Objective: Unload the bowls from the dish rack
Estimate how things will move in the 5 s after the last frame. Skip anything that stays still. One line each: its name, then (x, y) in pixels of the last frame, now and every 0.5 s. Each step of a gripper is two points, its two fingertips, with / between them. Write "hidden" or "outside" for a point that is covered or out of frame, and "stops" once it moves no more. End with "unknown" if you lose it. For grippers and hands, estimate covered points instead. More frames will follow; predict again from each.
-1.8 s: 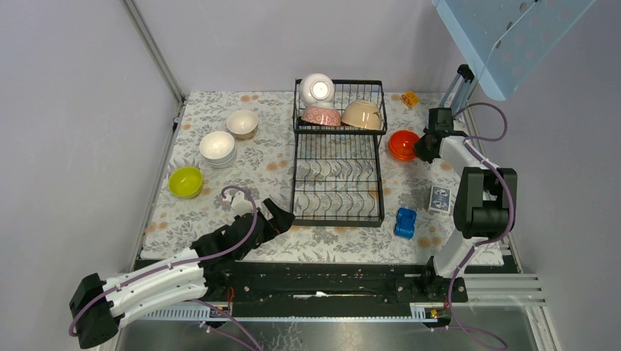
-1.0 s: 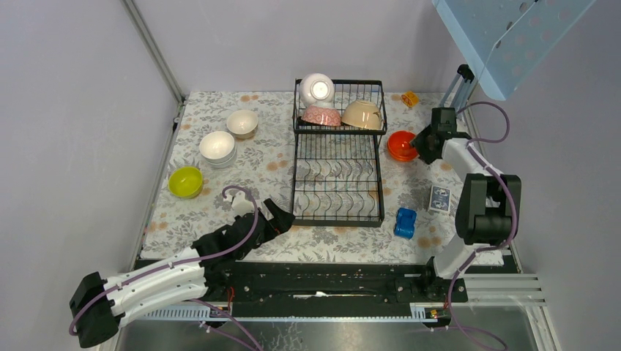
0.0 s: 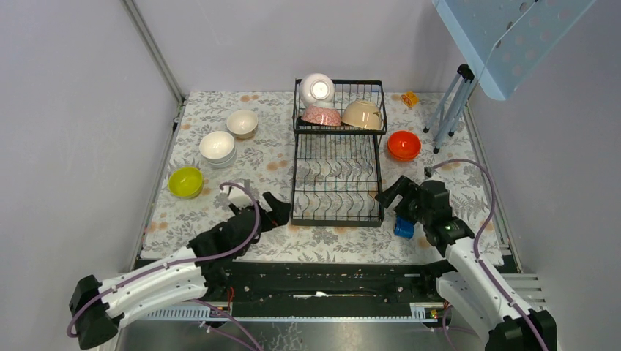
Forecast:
black wire dish rack: (339, 153) (338, 152) (329, 151) (324, 149) (324, 149) (324, 149) (324, 151) (319, 157) (314, 163) (311, 167) (310, 170)
beige bowl: (362, 115) (361, 115) (353, 116) (348, 115) (348, 115) (348, 115) (347, 119) (341, 129) (336, 138) (332, 144) (331, 147)
pink patterned bowl: (321, 116) (320, 115) (313, 113) (309, 111) (309, 111) (309, 111) (309, 111) (305, 116) (300, 122) (297, 126) (296, 128)
white bowl: (316, 90) (316, 89) (313, 87) (311, 85) (311, 85) (311, 85) (314, 86) (315, 91) (314, 97) (312, 101) (313, 103)
robot's left gripper: (266, 210)/(289, 204) (269, 215)/(292, 209) (267, 216)/(289, 207) (274, 231)/(292, 216) (284, 226)/(299, 207) (293, 216)/(301, 206) (292, 212)/(296, 206) (271, 217)/(276, 212) (266, 219)/(270, 215) (259, 223)/(263, 219) (256, 225)/(260, 221)
robot's right gripper: (376, 197)/(394, 208) (369, 211)/(380, 216) (358, 217)/(365, 219) (344, 217)/(361, 222) (357, 215)/(376, 219) (363, 219)/(383, 223) (368, 218)/(389, 222) (371, 198)/(393, 201) (371, 169)/(392, 171) (365, 147)/(382, 148) (362, 145)/(368, 145)

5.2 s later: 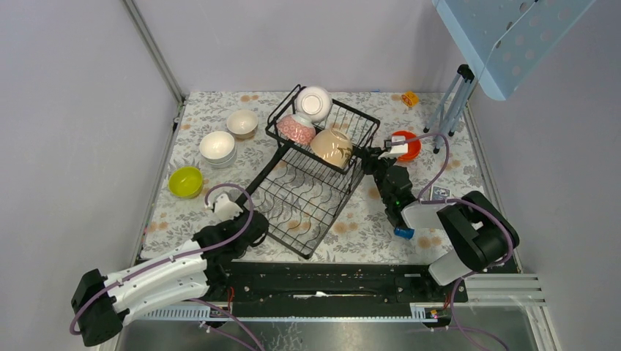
black wire dish rack: (310, 171) (319, 173) (326, 175) (332, 175) (333, 172) stops
beige bowl: (331, 147) (340, 154) (344, 161) (347, 163) (345, 163) stops
pink patterned bowl: (296, 129) (307, 130) (316, 133) (324, 133) (329, 130) stops
white bowl: (313, 104) (329, 107) (343, 113) (356, 115) (363, 117) stops
robot's left gripper: (256, 225)/(260, 221) (256, 218)/(261, 215) (251, 212)/(256, 209) (257, 201)/(260, 199) (256, 190)/(258, 189) (257, 184)/(259, 183) (252, 181)/(267, 167) (255, 175)/(271, 161) (302, 171)/(311, 167) (315, 163)/(323, 161) (323, 165)/(330, 162)
robot's right gripper: (363, 146)/(368, 146) (372, 158)/(377, 158) (376, 172)/(381, 172) (382, 182)/(387, 182) (377, 187)/(383, 186) (371, 195)/(385, 196) (377, 201)/(398, 202) (392, 188)/(414, 188) (369, 166)/(387, 165) (352, 155)/(368, 156) (348, 150)/(362, 152)

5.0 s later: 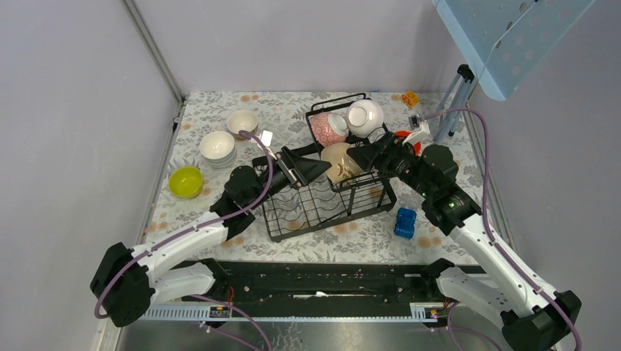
beige bowl: (342, 163) (343, 162) (346, 160) (349, 159) (351, 158) (348, 159) (347, 159) (348, 159) (353, 157) (354, 154) (356, 149)
robot's left gripper: (324, 165)/(331, 163) (331, 169)/(335, 167) (338, 170)/(341, 169) (340, 167)/(343, 166) (342, 164)/(344, 164) (347, 161)/(348, 161) (350, 162)/(350, 162) (351, 161)/(352, 161) (356, 157)/(356, 157) (356, 154)/(356, 154) (358, 148)/(358, 148)
robot's right gripper: (348, 150)/(362, 152) (348, 150)/(360, 152) (349, 150)/(360, 152) (359, 150)/(374, 152) (355, 148)/(367, 149) (351, 148)/(362, 149) (351, 148)/(361, 150) (356, 152)/(373, 154) (372, 159)/(391, 159) (377, 163)/(396, 162) (379, 167)/(399, 165)

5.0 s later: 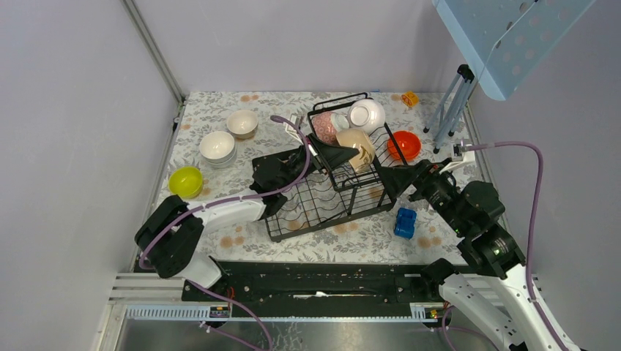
beige bowl: (356, 149) (343, 136) (292, 148) (301, 184) (310, 219) (309, 250) (309, 279) (311, 287) (312, 291) stops
robot's left gripper: (358, 148)/(358, 148) (346, 139)/(346, 139) (301, 158)/(302, 159) (291, 193)/(292, 194) (315, 249)/(315, 251) (307, 273)/(306, 276) (298, 295)/(297, 297) (299, 303)/(297, 304) (301, 305)/(299, 307) stops
robot's right gripper: (379, 167)/(399, 165) (387, 169)/(410, 165) (384, 172)/(406, 168) (370, 174)/(393, 170) (356, 173)/(378, 167) (337, 214)/(356, 199) (336, 253)/(349, 237) (324, 269)/(336, 254) (320, 273)/(331, 260) (325, 281)/(331, 273) (326, 274)/(326, 274)

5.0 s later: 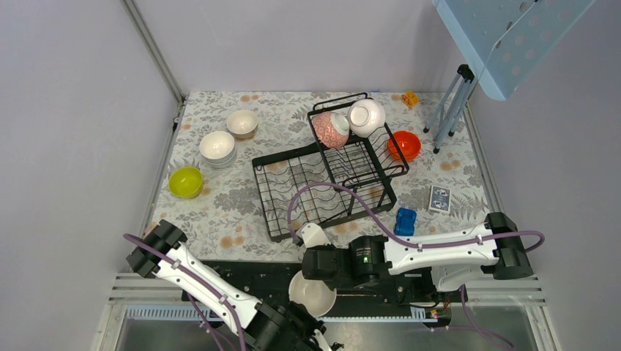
beige bowl: (312, 293) (326, 284) (335, 270) (329, 265) (323, 263) (320, 263) (319, 263) (318, 264) (318, 263) (320, 263) (312, 242)
robot's left gripper: (303, 307)/(301, 309) (309, 276)/(303, 309) (295, 253)/(315, 286) (291, 256)/(320, 261) (292, 252)/(305, 250) (300, 258)/(309, 258) (301, 260)/(304, 260) (298, 261)/(304, 261) (301, 260)/(301, 260) (301, 258)/(301, 258) (302, 249)/(302, 249)
robot's right gripper: (326, 275)/(326, 275) (338, 267)/(338, 267) (352, 255)/(352, 255) (347, 252)/(347, 252) (340, 250)/(340, 250) (338, 250)/(338, 250) (337, 250)/(337, 250) (334, 251)/(334, 251) (335, 250)/(335, 250) (323, 254)/(336, 247) (310, 255)/(338, 239)

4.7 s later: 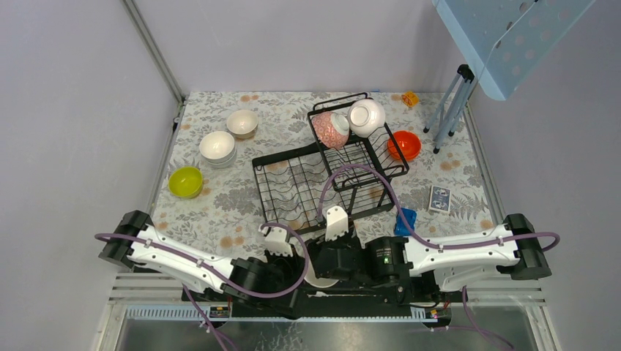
beige bowl: (321, 264) (303, 223) (284, 178) (263, 127) (248, 109) (243, 107) (242, 112) (242, 117) stops
robot's left gripper: (305, 258)/(305, 258) (296, 234)/(296, 234) (260, 177)/(260, 177) (247, 133)/(247, 133) (238, 119)/(238, 119) (237, 118)/(237, 118) (234, 123)/(234, 123) (235, 128)/(235, 128) (233, 130)/(233, 130) (233, 130)/(235, 126) (233, 132)/(238, 119)
robot's right gripper: (311, 257)/(336, 243) (314, 252)/(341, 234) (324, 277)/(339, 249) (323, 287)/(335, 259) (326, 287)/(340, 262) stops

